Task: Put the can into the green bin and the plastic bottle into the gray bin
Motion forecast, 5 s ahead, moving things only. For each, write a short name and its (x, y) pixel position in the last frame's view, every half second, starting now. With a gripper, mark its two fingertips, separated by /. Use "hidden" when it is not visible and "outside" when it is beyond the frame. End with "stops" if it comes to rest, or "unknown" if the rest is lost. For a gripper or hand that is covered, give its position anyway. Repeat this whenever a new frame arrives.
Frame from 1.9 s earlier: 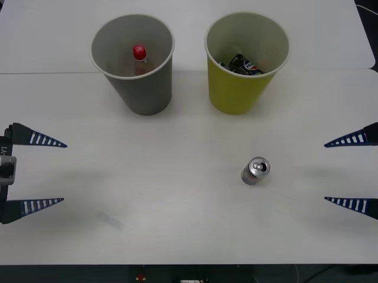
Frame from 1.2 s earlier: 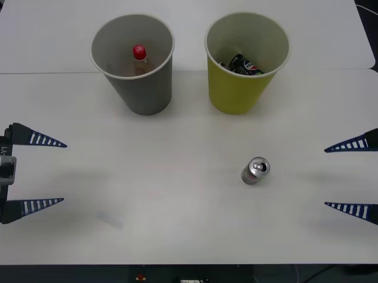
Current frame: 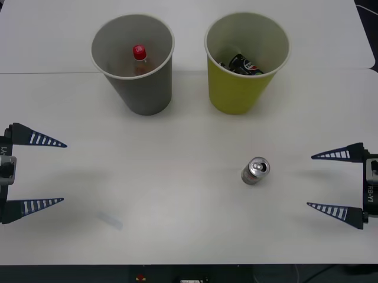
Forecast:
black Pepsi can: (255, 171) (255, 171) (255, 171) (255, 171) (255, 171) (255, 172) (256, 175) (264, 178) (281, 180) (305, 169) (329, 159)
robot's right gripper: (311, 202)/(314, 159) (290, 199)/(294, 160) (270, 199)/(278, 162) (255, 198)/(265, 163) (239, 188)/(253, 157) (238, 184)/(250, 158) (243, 174)/(244, 171) (250, 177)/(251, 174) (267, 177)/(268, 174) (289, 172)/(290, 170) (308, 159)/(310, 157)

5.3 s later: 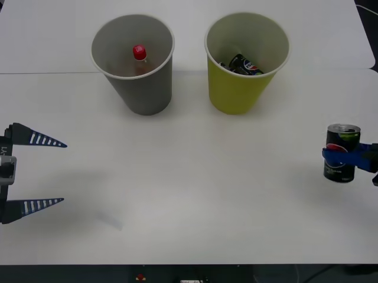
black Pepsi can: (341, 153) (343, 118) (336, 80) (308, 51) (276, 23) (256, 29) (239, 54) (236, 59) (235, 61) stops
robot's right gripper: (325, 148)/(326, 146) (344, 118)/(345, 117) (319, 80)/(321, 78) (294, 47)/(296, 46) (264, 22)/(266, 21) (248, 17)/(250, 16) (237, 23)/(253, 12) (245, 24)/(269, 6) (286, 41)/(301, 14) (326, 93)/(333, 50) (344, 142)/(343, 94)

